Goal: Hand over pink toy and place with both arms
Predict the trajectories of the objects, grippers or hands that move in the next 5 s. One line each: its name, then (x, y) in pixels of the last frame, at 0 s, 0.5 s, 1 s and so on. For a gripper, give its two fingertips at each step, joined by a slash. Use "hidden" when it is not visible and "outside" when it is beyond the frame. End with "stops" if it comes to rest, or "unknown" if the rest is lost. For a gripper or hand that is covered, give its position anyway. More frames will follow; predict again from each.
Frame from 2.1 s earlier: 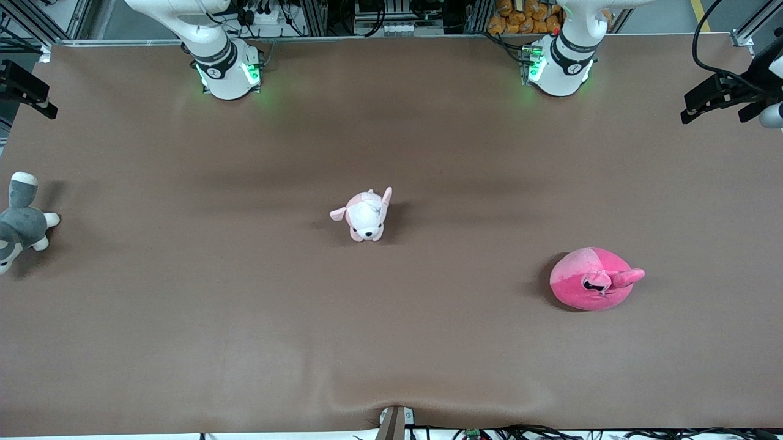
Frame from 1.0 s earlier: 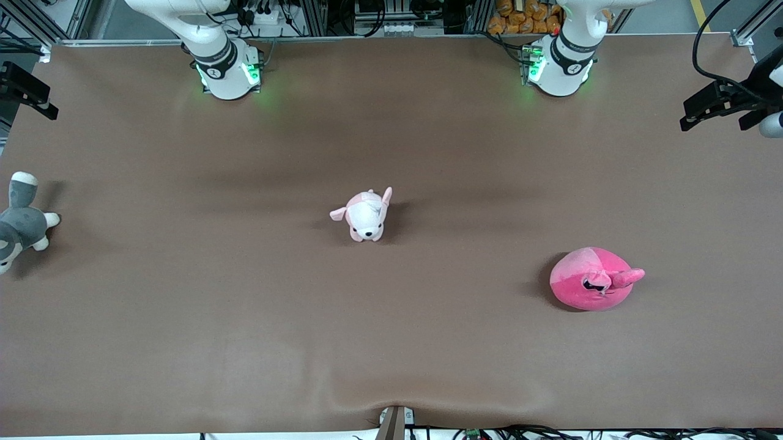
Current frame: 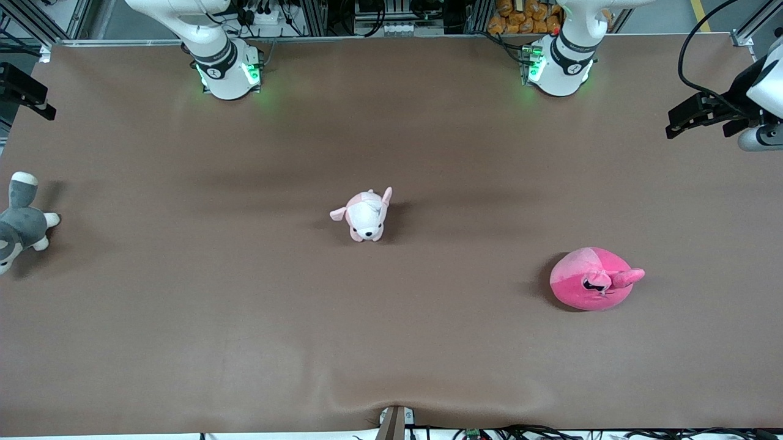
robot's left gripper: (672, 134)/(727, 130) (672, 135)/(726, 131) (677, 137)/(730, 132) (691, 159)/(741, 149) (689, 187)/(733, 170) (707, 204)/(748, 185) (700, 239)/(721, 207) (668, 272)/(669, 233) (647, 285)/(643, 247) (641, 285)/(637, 249) (634, 281)/(632, 254)
robot's right gripper: outside/(52, 115) outside/(52, 115) outside/(52, 115) outside/(52, 115) outside/(55, 122) outside/(52, 126) outside/(52, 129) outside/(52, 129) outside/(52, 129) (5, 128)/(58, 132) (17, 128)/(69, 134)

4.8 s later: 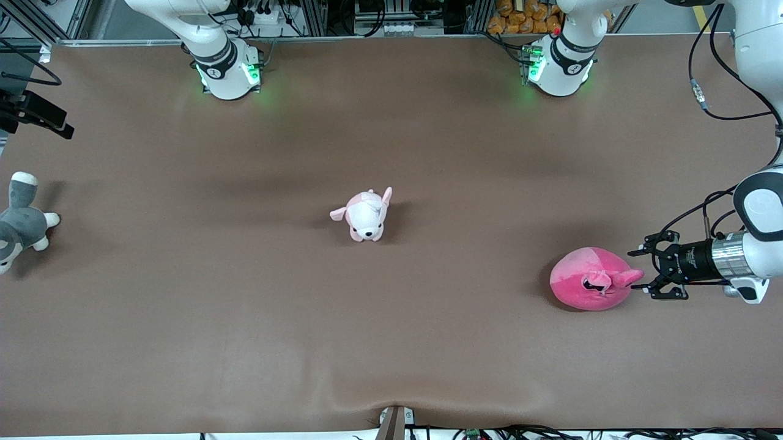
round pink plush toy: (595, 279) (595, 277) (595, 277) (601, 281) (563, 258) (500, 221) (449, 190) (410, 173) (395, 169) (389, 170) (357, 180)
robot's left gripper: (638, 283)/(634, 252) (632, 280)/(630, 257) (628, 274)/(627, 265) (637, 277)/(636, 273) (615, 259)/(614, 254) (521, 211)/(521, 206) (453, 170)/(454, 166) (416, 151)/(416, 146) (387, 144)/(387, 139) (387, 146)/(387, 141) (393, 155)/(392, 137)
robot's right gripper: (17, 128)/(69, 133) (20, 125)/(71, 132) (20, 125)/(71, 132) (20, 125)/(71, 132) (67, 121)/(105, 135) (175, 108)/(196, 138) (307, 131)/(308, 174) (354, 141)/(348, 185) (371, 141)/(368, 167) (364, 154)/(364, 160) (341, 164)/(340, 168)

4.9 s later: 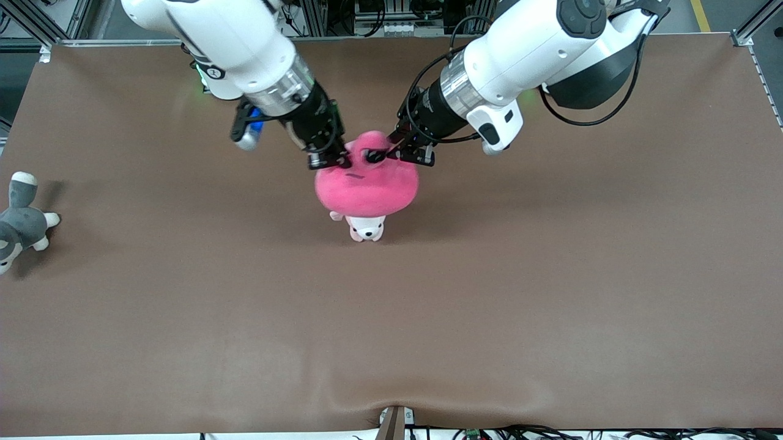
round pink plush toy: (366, 177) (288, 207) (187, 242) (166, 237) stops
robot's left gripper: (391, 153)/(390, 139) (449, 164)/(447, 117) (556, 174)/(572, 134) (624, 182)/(657, 155) (653, 174)/(699, 158) (677, 161)/(729, 151) (679, 156)/(731, 147) (681, 133)/(732, 123) (673, 123)/(724, 115) stops
robot's right gripper: (347, 161)/(347, 165) (266, 193)/(265, 198) (156, 235)/(156, 240) (136, 232)/(136, 236) (138, 222)/(139, 235) (86, 186)/(100, 224) (56, 143)/(92, 169) (14, 114)/(67, 118) (23, 109)/(77, 101) (11, 109)/(68, 101) (11, 110)/(68, 105)

